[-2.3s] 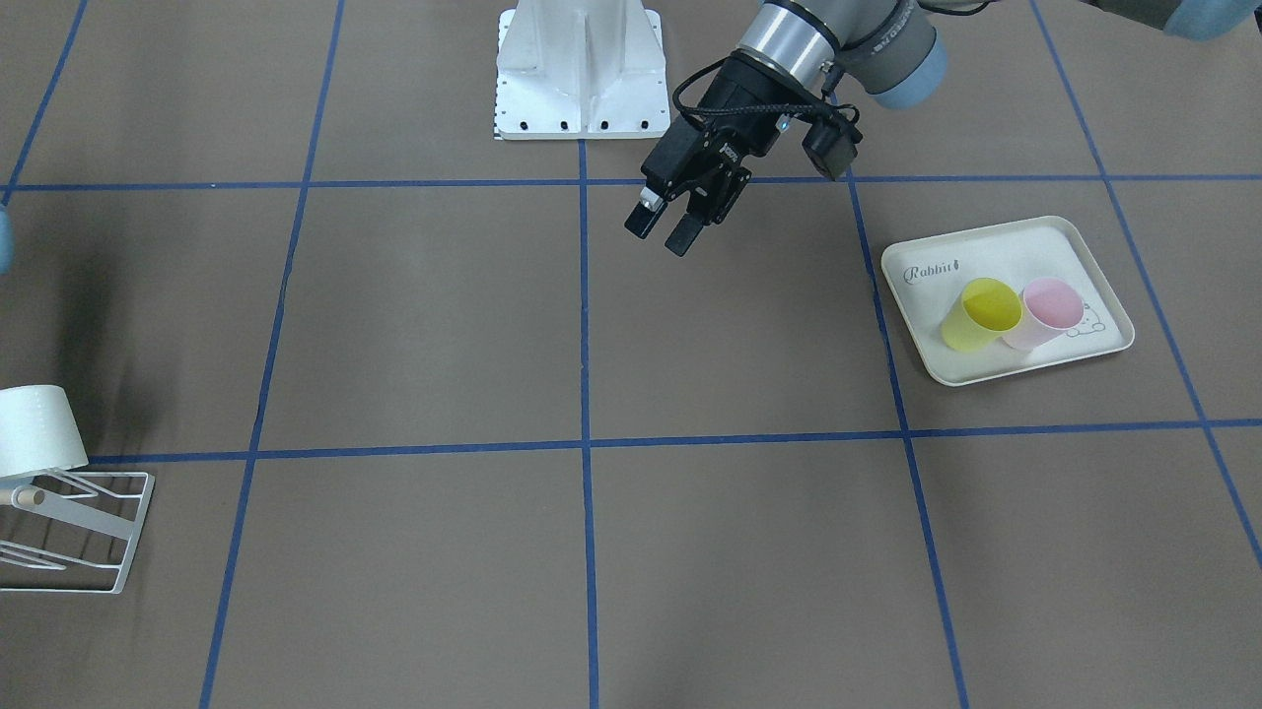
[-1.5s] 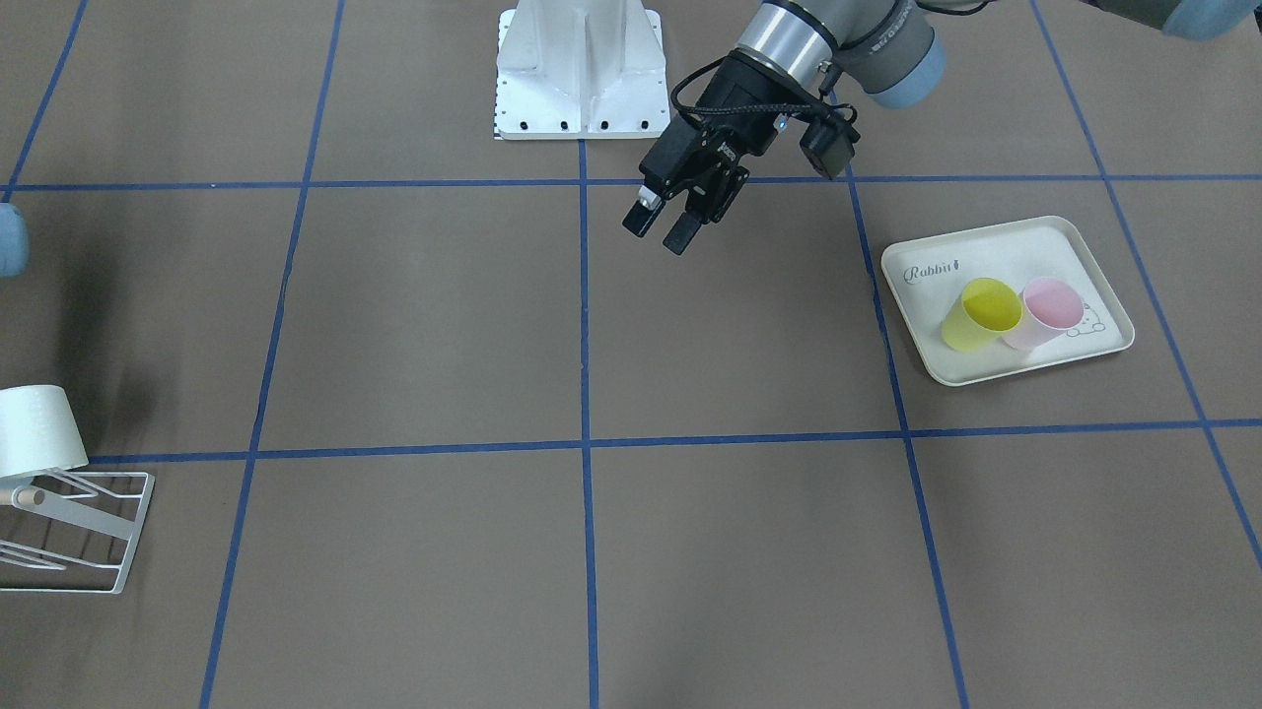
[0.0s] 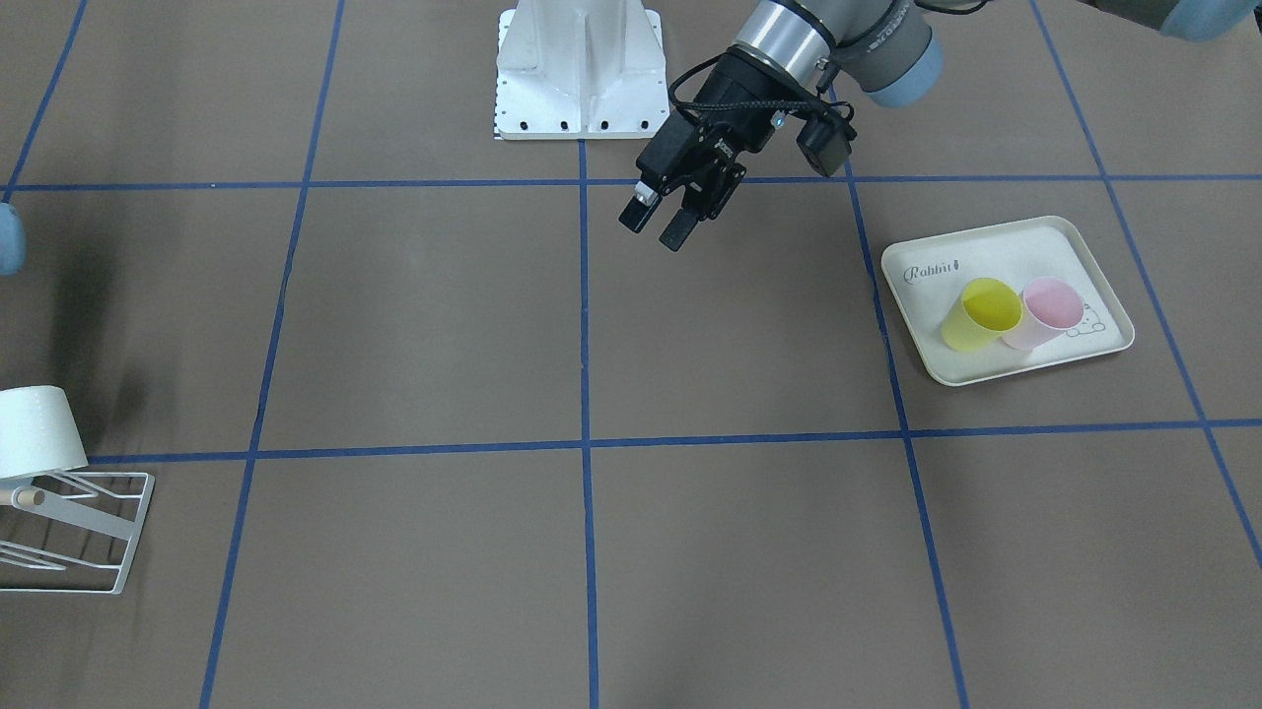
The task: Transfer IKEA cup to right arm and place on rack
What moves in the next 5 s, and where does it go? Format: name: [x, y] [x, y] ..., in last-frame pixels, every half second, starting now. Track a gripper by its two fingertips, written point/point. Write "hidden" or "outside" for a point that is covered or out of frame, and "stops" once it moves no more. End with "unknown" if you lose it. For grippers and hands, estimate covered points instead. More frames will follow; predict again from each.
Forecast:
robot's left gripper: [666, 247]/[630, 229] [669, 241]/[633, 221] [763, 251]/[713, 240] [946, 255]/[885, 256] [1089, 262]/[1024, 261] [1115, 275]/[1053, 273] [1116, 284]/[1055, 283] [1115, 295]/[1053, 295] [1106, 304]/[1058, 305] [1099, 310]/[1059, 311] [1091, 312]/[1061, 312]
robot's right gripper: outside outside outside outside [162, 325]/[120, 351] [253, 310]/[208, 336] [267, 313]/[221, 337] [276, 317]/[228, 340] stops

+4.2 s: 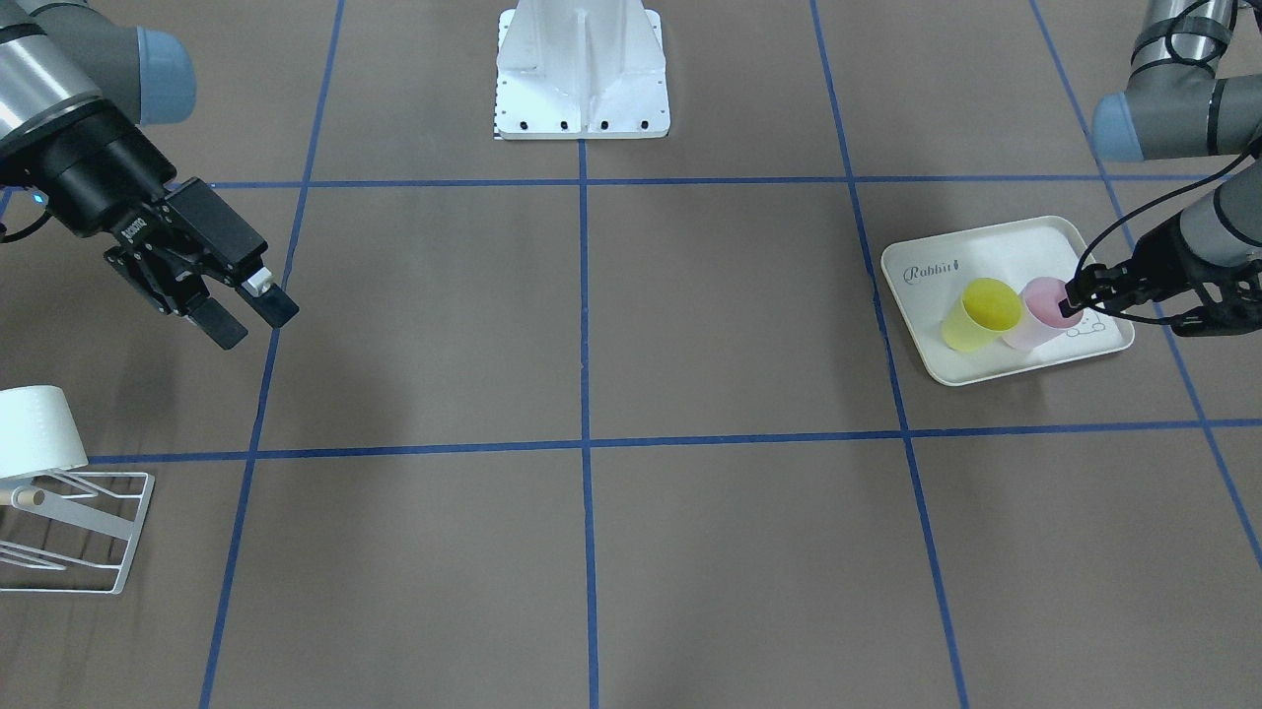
pale pink cup: [1043, 315] [1043, 315] [1043, 315] [1048, 317] [1123, 344] [1197, 371] [1163, 379] [992, 363] [829, 345] [756, 304] [683, 263]
robot's left gripper: [1102, 308]/[1059, 309] [1095, 311]/[1060, 312] [1087, 313]/[1061, 314] [1075, 316]/[1058, 316] [1104, 311]/[1102, 311] outside/[1260, 335] [1220, 373]/[1219, 373] [987, 376]/[987, 377] [829, 329]/[830, 329] [746, 287]/[747, 287] [652, 237]/[653, 237]
robot's right gripper: [285, 320]/[237, 342] [285, 321]/[237, 343] [285, 322]/[236, 344] [285, 323]/[236, 345] [285, 323]/[237, 345] [289, 313]/[241, 338] [308, 307]/[260, 332] [332, 281]/[294, 311] [403, 248]/[371, 283] [526, 186]/[501, 231] [560, 180]/[536, 224]

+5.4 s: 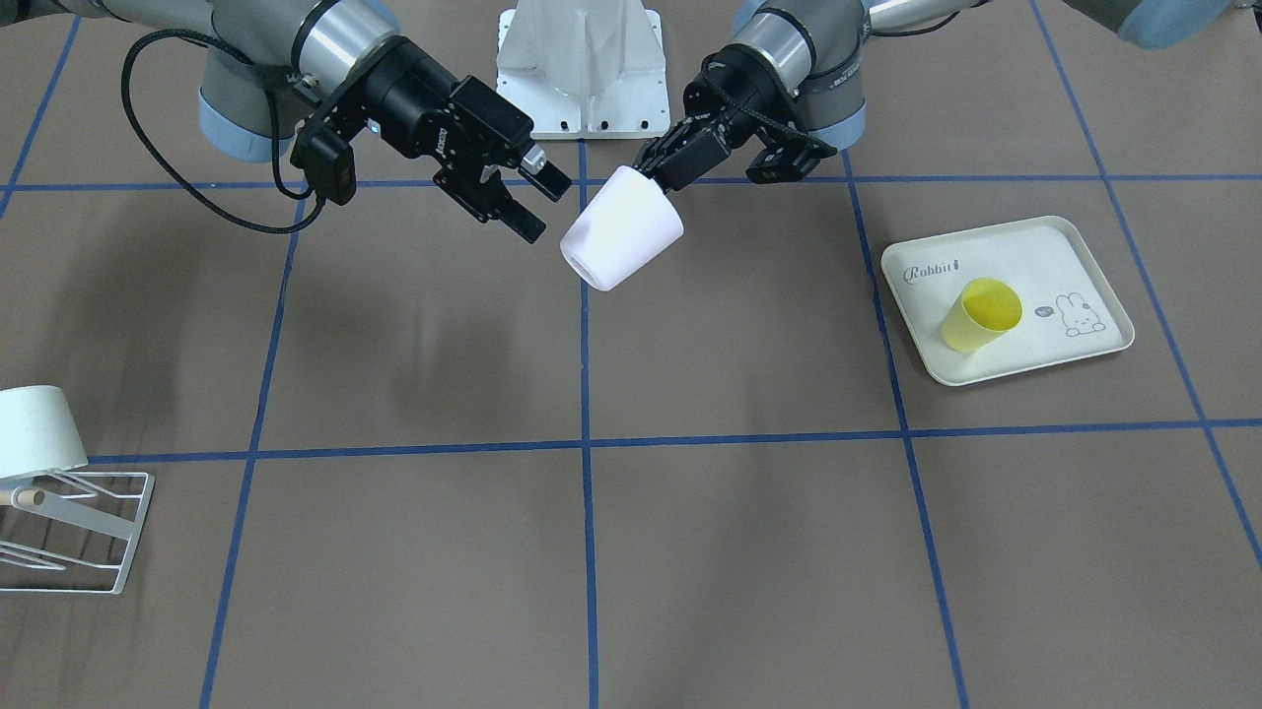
pale pink cup: [621, 228] [600, 212] [578, 196] [558, 181] [560, 182] [561, 183] [557, 186] [546, 193] [534, 200] [460, 240] [312, 318]
robot's left gripper: [622, 217]/[623, 217] [577, 181]/[578, 181] [560, 168]/[560, 168] [559, 170]/[559, 169] [559, 169]/[559, 169] [560, 169]/[561, 169] [561, 173]/[562, 173] [558, 175]/[559, 175] [553, 173]/[565, 169] [560, 171]/[595, 158] [574, 193]/[588, 163]
robot's right gripper: [566, 196]/[542, 238] [574, 211]/[549, 249] [574, 217]/[548, 254] [573, 211]/[549, 250] [573, 211]/[549, 250] [571, 211]/[547, 249] [569, 207]/[546, 247] [570, 206]/[547, 246] [568, 224]/[551, 251] [473, 277]/[461, 305] [279, 376]/[259, 403]

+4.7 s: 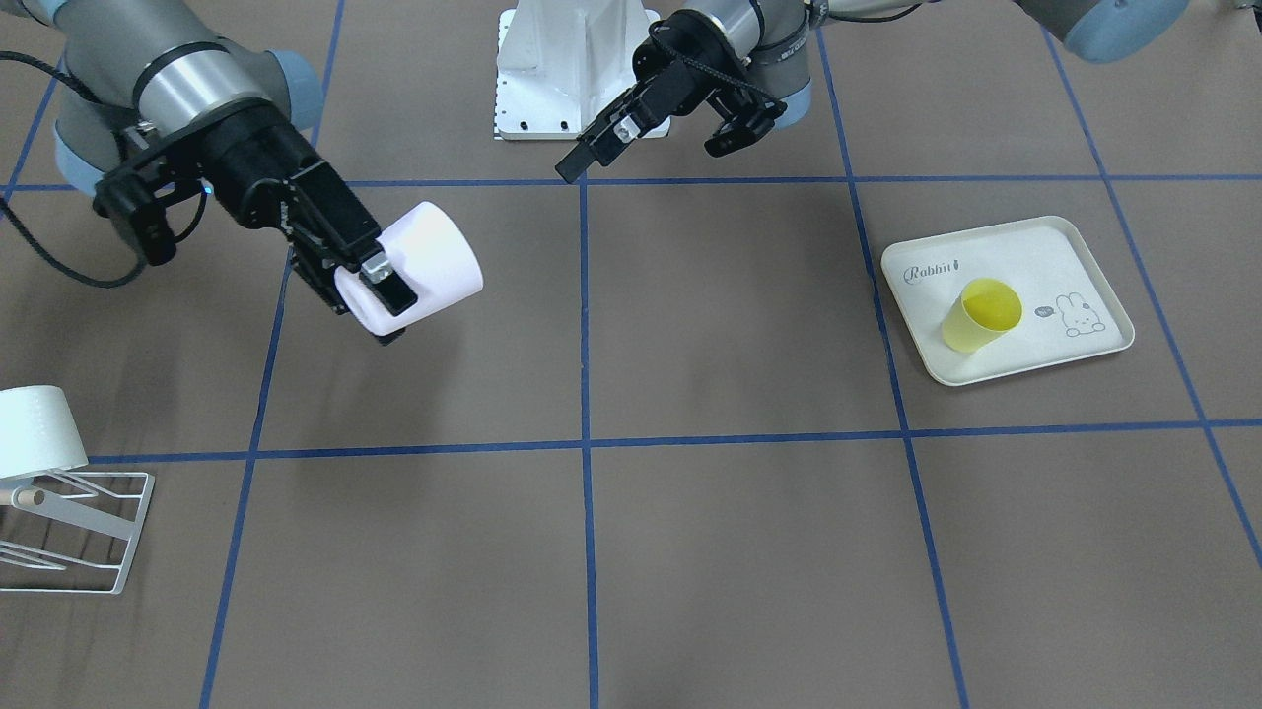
pale pink cup: [410, 268] [255, 348] [99, 428] [0, 479] hidden hidden hidden hidden hidden hidden hidden
robot's left gripper: [564, 175]/[596, 158] [582, 208]/[581, 172] [613, 248]/[580, 215] [670, 281]/[620, 265] [713, 273]/[656, 267] [715, 275]/[658, 270] [716, 276]/[660, 272] [718, 276]/[663, 272] [718, 274]/[662, 269] [728, 268]/[671, 262] [832, 292]/[768, 293]
robot's right gripper: [407, 310]/[396, 339] [182, 423]/[155, 444] outside outside outside outside outside outside outside outside outside

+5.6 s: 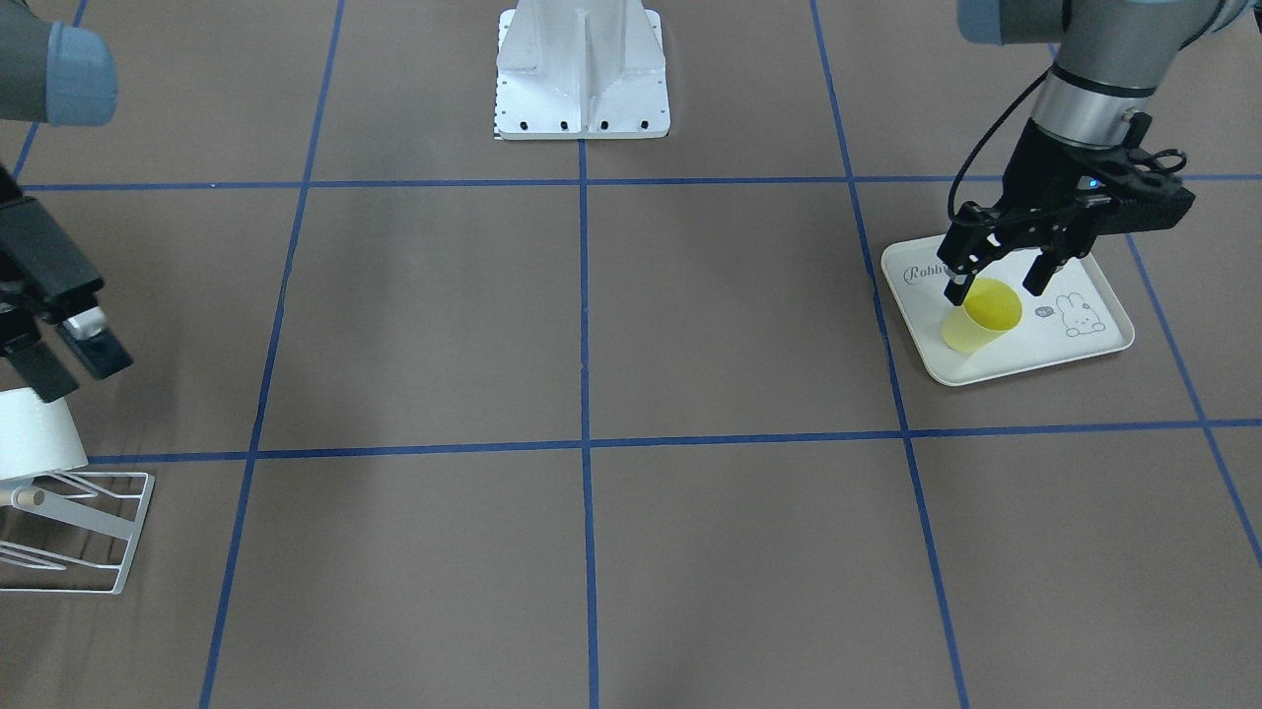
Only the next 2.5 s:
robot's left gripper: [1019, 295]/[947, 303] [1058, 287]/[990, 296] [1061, 296]/[996, 308] [1063, 301]/[1000, 314] [1041, 299]/[981, 311] [1023, 302]/[986, 309]
robot's right gripper: [102, 373]/[50, 396] [290, 322]/[239, 351] [332, 314]/[280, 342] [339, 317]/[287, 344] stops

